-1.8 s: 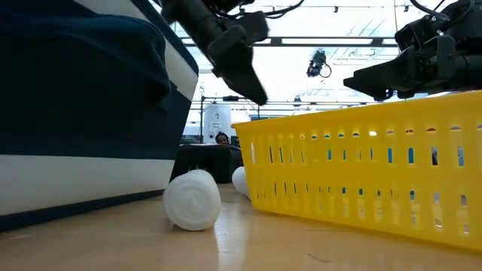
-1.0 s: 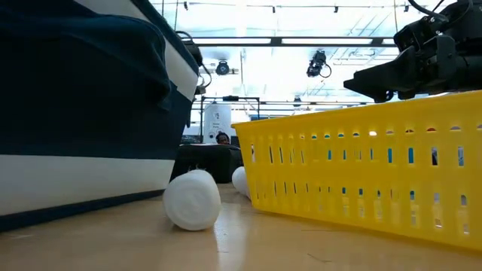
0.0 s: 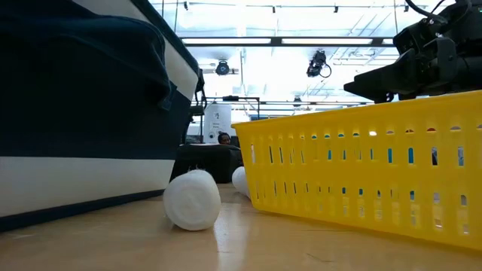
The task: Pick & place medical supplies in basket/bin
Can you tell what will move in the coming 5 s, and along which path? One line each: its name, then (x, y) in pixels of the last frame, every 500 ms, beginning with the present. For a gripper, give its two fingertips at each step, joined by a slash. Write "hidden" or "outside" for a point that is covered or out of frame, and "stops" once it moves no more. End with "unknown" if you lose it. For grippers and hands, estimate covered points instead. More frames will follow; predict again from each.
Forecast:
navy and white fabric bag: (87, 104) (87, 103) (91, 104) (92, 104) (92, 104) (94, 104) (94, 104) (94, 104) (94, 104) (94, 104) (92, 89)
robot's left gripper: (164, 151)/(183, 149) (174, 147)/(194, 140) (182, 126)/(191, 118) (197, 126)/(192, 131) (186, 139)/(184, 145) (182, 159)/(176, 161) (181, 147)/(177, 149) (171, 145)/(165, 143) (173, 150)/(162, 147) (182, 142)/(173, 143) (179, 159)/(169, 156)
robot's right gripper: (353, 79)/(343, 86) (353, 80)/(344, 87) (354, 85)/(344, 91) (354, 86)/(344, 91) (354, 87)/(344, 92) (353, 88)/(344, 93) stops

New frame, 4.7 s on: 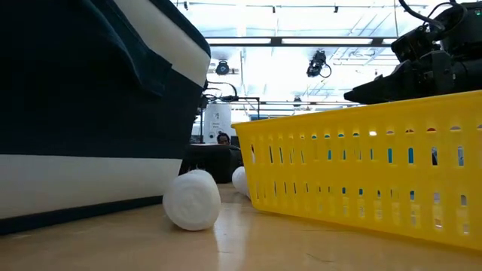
navy and white fabric bag: (94, 104) (91, 79) (88, 54) (86, 25) (95, 58) (101, 107) stops
robot's left gripper: (190, 143)/(181, 145) (174, 164)/(164, 160) (172, 164)/(162, 160) (160, 176)/(151, 172) (157, 172)/(156, 172) (192, 152)/(192, 152) (248, 91)/(247, 91) (266, 36)/(266, 36) outside outside outside
robot's right gripper: (352, 91)/(344, 96) (352, 91)/(344, 95) (352, 91)/(344, 96) (352, 91)/(344, 95) (351, 92)/(343, 96) (351, 92)/(343, 96) (351, 92)/(343, 96) (351, 91)/(344, 96) (351, 91)/(343, 96) (352, 92)/(344, 97) (354, 101)/(345, 105)

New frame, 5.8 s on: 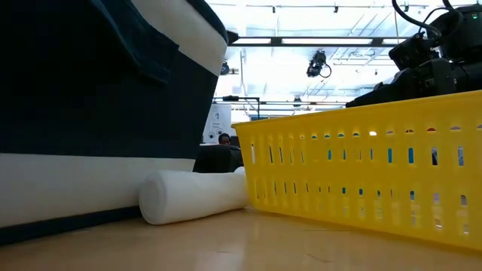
robot's left gripper: (236, 42)/(236, 42) (196, 60)/(196, 60) (190, 63)/(190, 63) (190, 77)/(190, 77) (187, 95)/(187, 95) (160, 103)/(160, 103) (92, 115)/(92, 115) (62, 120)/(62, 120) (73, 132)/(71, 131) (88, 144)/(73, 139) (73, 162)/(54, 157)
robot's right gripper: (354, 101)/(345, 105) (354, 102)/(346, 106) (354, 102)/(346, 106) (354, 102)/(346, 106) (354, 102)/(346, 106) (354, 102)/(346, 106) (353, 98)/(345, 104) (355, 103)/(346, 108) (347, 104)/(343, 109) (342, 110)/(342, 113) (347, 122)/(346, 127)

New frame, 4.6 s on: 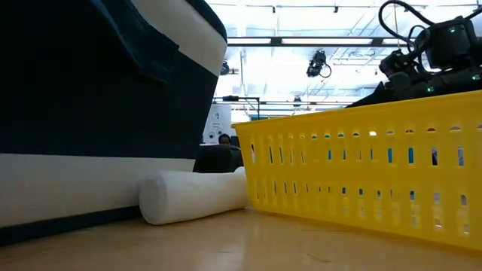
robot's left gripper: (89, 147)/(74, 143) (79, 163)/(59, 159) (87, 165)/(69, 160) (82, 173)/(65, 167) (78, 180)/(63, 176) (75, 178)/(67, 177) (112, 152)/(109, 152) (180, 99)/(183, 96) (199, 72)/(202, 66) (194, 68)/(196, 63) (236, 69)/(237, 63)
robot's right gripper: (342, 111)/(342, 114) (347, 124)/(347, 129) (347, 129)/(349, 131) (347, 130)/(349, 131) (347, 129)/(348, 130) (345, 125)/(347, 126) (343, 120)/(345, 123) (343, 118)/(344, 121) (343, 114)/(343, 119) (341, 108)/(341, 113) (341, 107)/(341, 113)

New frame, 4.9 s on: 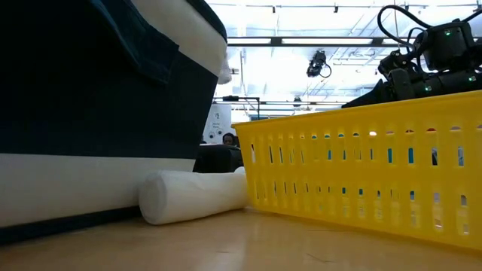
small white bottle: (220, 65) (254, 66) (288, 67) (295, 87) (303, 107) (307, 119) hidden hidden hidden hidden hidden
robot's left gripper: (226, 68)/(227, 62) (270, 74)/(268, 67) (298, 68)/(292, 58) (313, 79)/(307, 69) (314, 104)/(312, 98) (315, 123)/(314, 119) (312, 141)/(311, 136) (325, 104)/(327, 98) (307, 40)/(307, 29) (228, 17)/(229, 5) (191, 69)/(191, 61)
robot's right gripper: (341, 107)/(341, 113) (341, 108)/(341, 113) (342, 109)/(341, 114) (342, 110)/(341, 115) (342, 110)/(341, 115) (343, 113)/(342, 117) (343, 115)/(343, 120) (343, 115)/(343, 120) (344, 113)/(343, 119) (346, 118)/(344, 124) (342, 118)/(346, 120)

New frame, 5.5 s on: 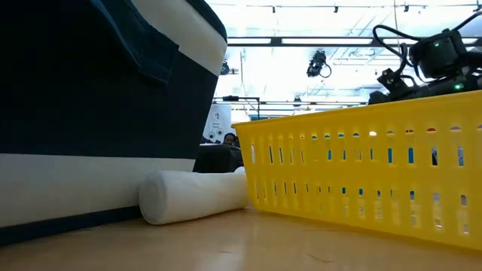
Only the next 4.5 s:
robot's left gripper: (176, 101)/(180, 97) (171, 105)/(177, 102) (164, 108)/(172, 104) (165, 108)/(173, 103) (176, 111)/(183, 106) (206, 105)/(211, 102) (219, 117)/(223, 116) (224, 138)/(227, 137) (217, 128)/(218, 129) (221, 143)/(216, 145)
robot's right gripper: (346, 124)/(354, 126) (349, 119)/(358, 120) (349, 128)/(358, 128) (327, 133)/(335, 133) (304, 106)/(311, 108) (299, 108)/(305, 108) (299, 110)/(303, 110) stops

